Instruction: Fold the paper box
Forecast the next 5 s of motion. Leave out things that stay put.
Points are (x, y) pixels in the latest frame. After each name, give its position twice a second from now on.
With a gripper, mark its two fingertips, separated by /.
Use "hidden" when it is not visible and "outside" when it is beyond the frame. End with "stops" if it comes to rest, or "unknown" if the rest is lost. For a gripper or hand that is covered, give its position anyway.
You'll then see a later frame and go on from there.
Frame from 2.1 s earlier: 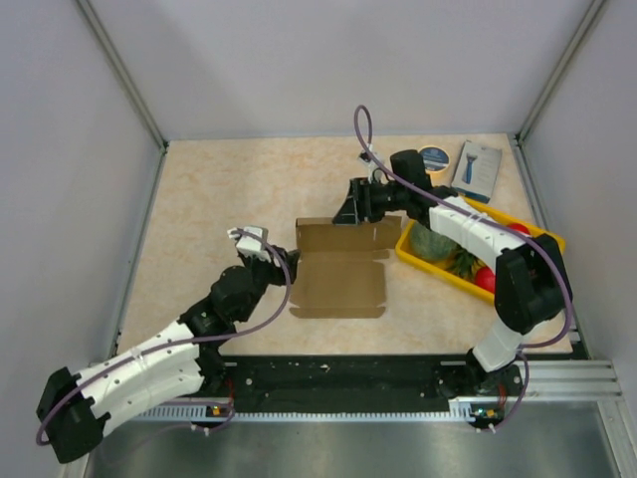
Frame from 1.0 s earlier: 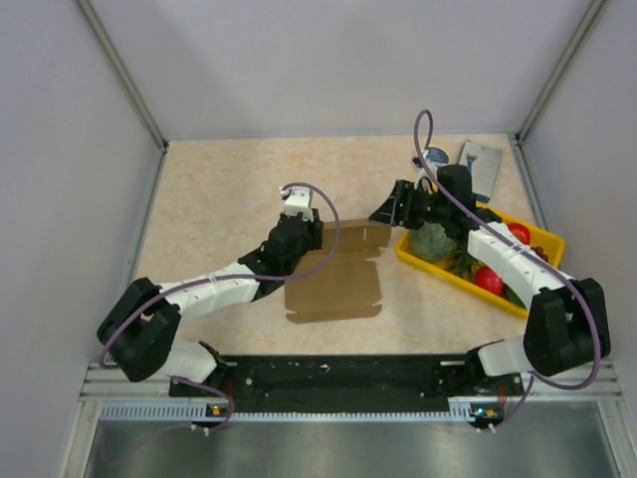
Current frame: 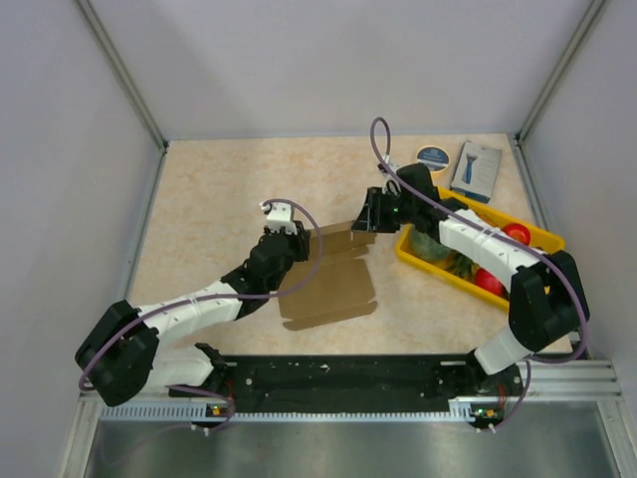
robot's left gripper: (299, 230)/(308, 231) (299, 231)/(308, 232) (299, 231)/(308, 232) (299, 231)/(308, 231) (298, 231)/(307, 232) (294, 234)/(312, 237) (292, 238)/(308, 246) (309, 239)/(316, 249) (269, 253)/(292, 255) (257, 267)/(278, 262) (267, 254)/(281, 252)
robot's right gripper: (352, 228)/(361, 228) (343, 221)/(350, 223) (350, 226)/(360, 226) (344, 227)/(348, 228) (344, 229)/(344, 229) (345, 229)/(345, 229) stops

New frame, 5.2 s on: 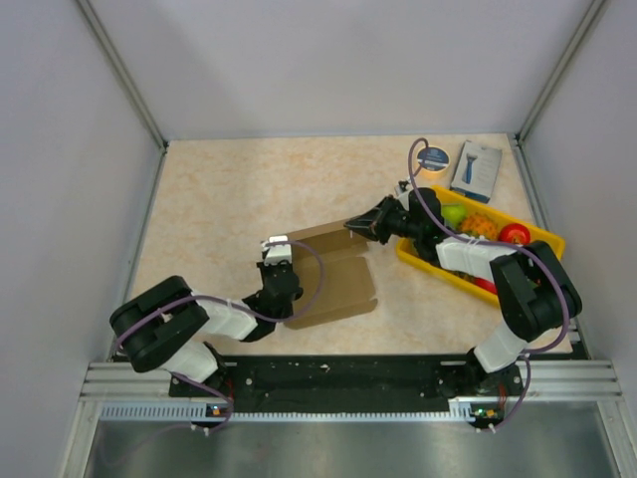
brown cardboard box: (323, 275) (322, 269) (323, 258) (325, 261) (325, 263) (325, 263) (323, 263) (326, 262) stops
robot's left gripper: (275, 252)/(277, 251) (272, 246)/(272, 246) (266, 235)/(266, 235) (268, 238)/(268, 238) (271, 241)/(271, 241) (270, 243)/(270, 243) (265, 246)/(265, 246) (269, 245)/(269, 245) (273, 245)/(273, 245) stops
robot's right gripper: (346, 224)/(346, 224) (364, 227)/(382, 231) (373, 245)/(388, 243) (373, 235)/(379, 235) (365, 236)/(367, 236) (350, 238)/(358, 237) (353, 240)/(357, 241) (374, 233)/(383, 232) (366, 242)/(369, 241) (364, 239)/(364, 239) (370, 253)/(380, 251)

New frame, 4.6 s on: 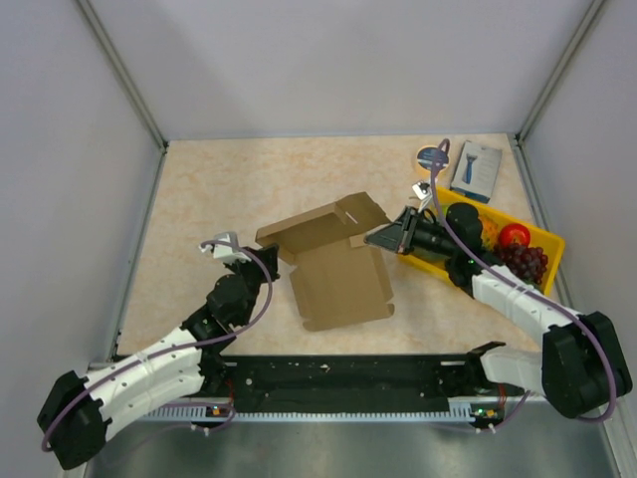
brown cardboard box: (332, 262) (327, 265) (322, 278) (320, 290) (315, 296) (312, 295) (309, 294) (309, 289) (310, 284) (311, 281) (311, 279)
robot's right gripper: (365, 238)/(365, 238) (377, 257)/(388, 252) (403, 213)/(413, 208) (374, 230)/(373, 223) (354, 255)/(353, 247) (343, 270)/(343, 258) (345, 269)/(344, 256) (333, 270)/(339, 256) (329, 257)/(342, 243) (334, 248)/(344, 239) (332, 264)/(347, 248)

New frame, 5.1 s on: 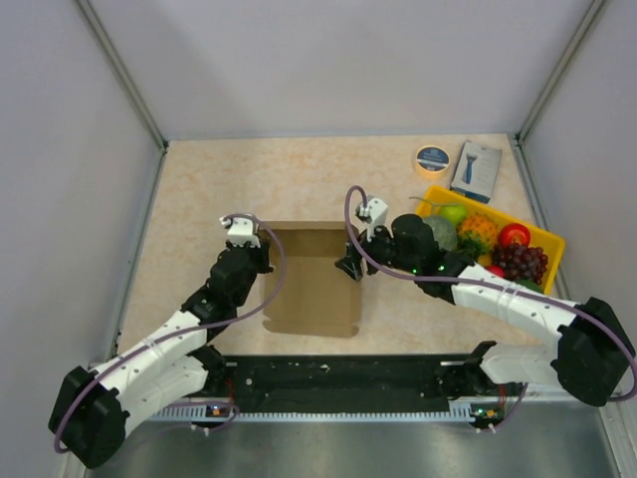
brown cardboard box: (312, 278) (315, 285) (318, 291) (321, 290) (320, 292) (316, 297) (315, 297) (319, 292) (322, 287) stops
robot's left gripper: (267, 241)/(267, 241) (271, 249)/(271, 249) (279, 258)/(279, 258) stops
robot's right gripper: (336, 262)/(352, 246) (339, 255)/(357, 243) (351, 263)/(369, 253) (384, 249)/(397, 246) (370, 249)/(376, 247) (358, 267)/(365, 262) (356, 279)/(365, 270) (350, 280)/(360, 269) (335, 266)/(344, 256) (347, 265)/(355, 258) (396, 244)/(409, 241)

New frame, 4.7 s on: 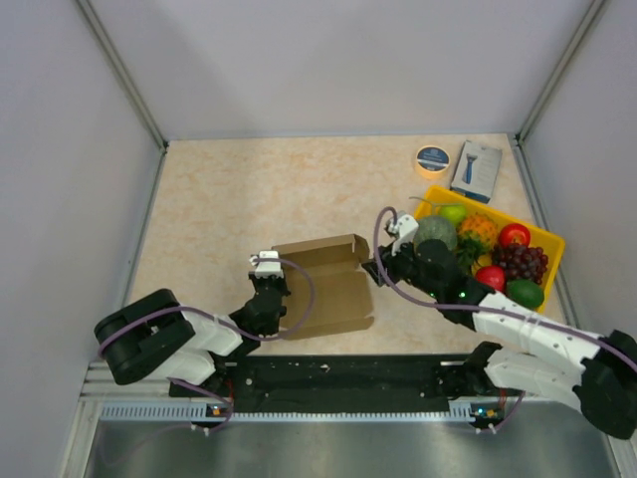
robot's right gripper: (363, 262)/(373, 255) (384, 242)/(397, 238) (359, 263)/(367, 254) (350, 258)/(360, 247) (349, 248)/(354, 243) (348, 242)/(353, 238) (344, 237)/(349, 234) (346, 232)/(346, 232) (344, 226)/(344, 226) (349, 238)/(358, 233) (353, 236)/(353, 236)

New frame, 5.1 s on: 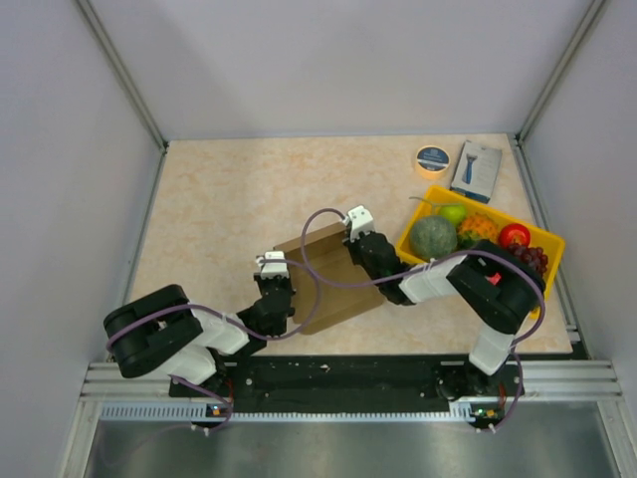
brown cardboard box: (329, 279) (324, 282) (324, 281) (324, 281) (324, 281) (324, 281) (323, 279) (313, 262) (311, 255) (312, 253) (309, 261)
robot's left gripper: (279, 261)/(279, 261) (274, 261)/(279, 261) (270, 262)/(279, 260) (268, 265)/(287, 265) (277, 256)/(300, 261) (297, 255)/(319, 263) (296, 270)/(315, 278) (330, 305)/(339, 322) (335, 289)/(342, 306) (333, 284)/(335, 287) (336, 250)/(336, 250)
robot's right gripper: (352, 235)/(352, 235) (358, 244)/(384, 234) (368, 222)/(394, 219) (357, 232)/(378, 231) (376, 288)/(396, 289) (378, 305)/(392, 308) (370, 306)/(373, 307) (363, 289)/(363, 289) (362, 289)/(362, 289) (362, 280)/(362, 280) (386, 232)/(397, 237)

